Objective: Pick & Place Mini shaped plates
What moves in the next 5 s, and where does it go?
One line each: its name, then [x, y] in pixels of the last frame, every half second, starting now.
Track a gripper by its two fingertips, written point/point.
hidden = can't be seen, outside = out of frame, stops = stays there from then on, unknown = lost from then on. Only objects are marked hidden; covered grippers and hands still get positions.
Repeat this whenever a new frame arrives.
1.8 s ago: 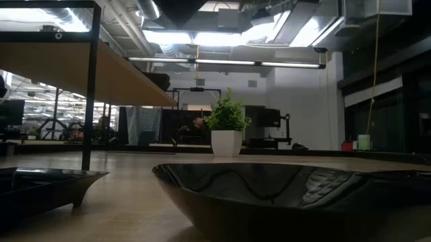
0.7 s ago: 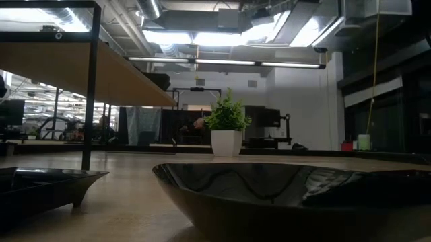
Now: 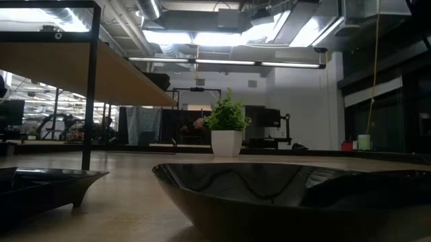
black mini plate: hidden hidden hidden [95, 21] [97, 24] [95, 29] [93, 36] stops
robot's right gripper: outside outside outside [109, 22]/[109, 21] [107, 19]/[108, 19] [107, 19]/[109, 20] [107, 23]/[112, 24] [120, 26]/[122, 26] [136, 48]/[137, 46] [127, 45]/[127, 45] [123, 53]/[123, 53]

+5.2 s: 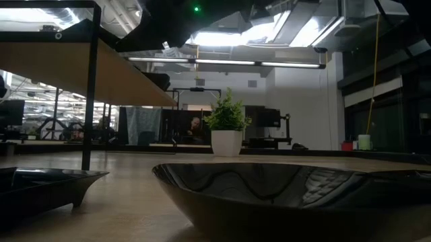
robot's right gripper: [119, 47]/[119, 47] [117, 43]/[118, 43] [114, 24]/[115, 24] [133, 43]/[134, 43] [126, 53]/[126, 53] [114, 40]/[115, 40] [113, 38]/[113, 39] [133, 31]/[134, 32] outside [95, 23]/[97, 21] [99, 30]/[100, 29]

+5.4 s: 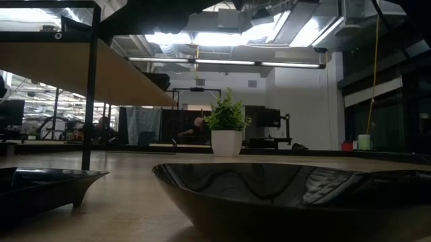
black mini plate: [86, 32] [87, 35] [88, 37] [90, 39] [88, 44] stops
robot's right gripper: [99, 29]/[99, 29] [102, 26]/[102, 26] [105, 27]/[106, 27] [107, 31]/[108, 30] [111, 40]/[114, 39] outside [207, 15]/[201, 25] [235, 51]/[230, 59] [231, 56]/[227, 66] [235, 47]/[229, 60] [276, 44]/[263, 61]

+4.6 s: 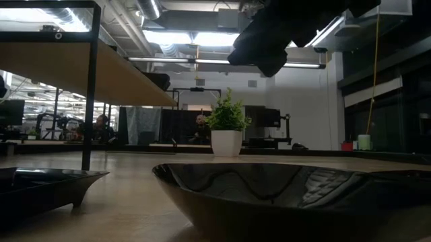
black mini plate: [412, 183] [412, 183] [412, 183] [412, 183] [412, 183] [412, 183] [412, 183] [412, 183] [412, 183] [407, 175] [341, 138]
robot's right gripper: [235, 47]/[230, 60] [291, 54]/[277, 70] [337, 99]/[323, 112] [379, 103]/[363, 120] [417, 107]/[396, 124] outside/[416, 132] outside outside outside outside [350, 145]/[350, 145]

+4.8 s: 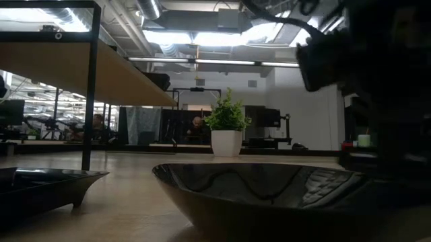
black mini plate: [383, 163] [279, 99] [210, 50] [171, 16] [165, 4] [129, 3] [96, 17] [90, 36] [88, 42] stops
robot's right gripper: [389, 167]/[389, 167] [285, 105]/[285, 106] [208, 58]/[208, 58] [174, 24]/[174, 24] [162, 5]/[162, 6] [131, 5]/[132, 6] [108, 21]/[108, 22] [110, 28]/[113, 31] [108, 27]/[116, 33] [119, 26]/[127, 33] [141, 16]/[145, 25]

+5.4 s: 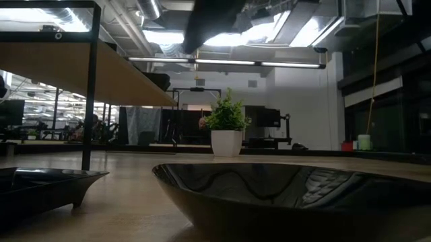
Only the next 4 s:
glossy black oval plate: [296, 202] [296, 202] [296, 202] [296, 202] [296, 202] [296, 202] [296, 202] [288, 206] [279, 199]
robot's right gripper: [185, 46]/[187, 50] [238, 73]/[238, 71] [275, 112]/[268, 109] [296, 134]/[291, 137] [281, 120]/[283, 133] [298, 157]/[297, 171] [292, 164]/[291, 177] [282, 182]/[283, 194] [264, 177]/[264, 178]

